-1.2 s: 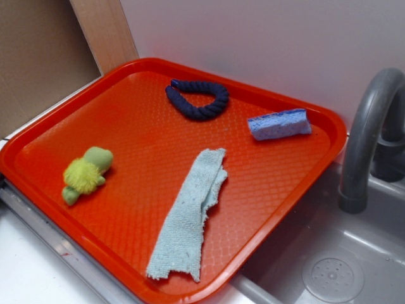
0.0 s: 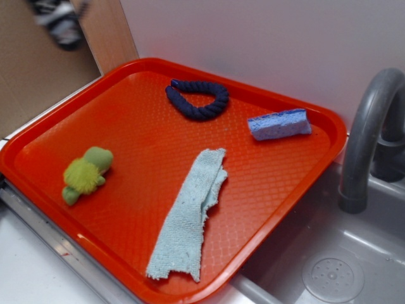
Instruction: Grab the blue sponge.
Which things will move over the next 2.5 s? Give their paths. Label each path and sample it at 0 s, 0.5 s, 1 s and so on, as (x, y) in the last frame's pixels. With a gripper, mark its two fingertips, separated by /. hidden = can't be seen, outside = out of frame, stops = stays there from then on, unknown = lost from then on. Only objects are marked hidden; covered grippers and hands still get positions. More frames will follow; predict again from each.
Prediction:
blue sponge: (280, 125) (280, 125) (280, 125) (283, 129) (254, 106) (223, 81)
robot's right gripper: (63, 10)/(78, 37) (182, 46)/(201, 77) (259, 101)/(273, 135) (276, 120)/(287, 146) (258, 122)/(266, 140) (200, 72)/(212, 86)

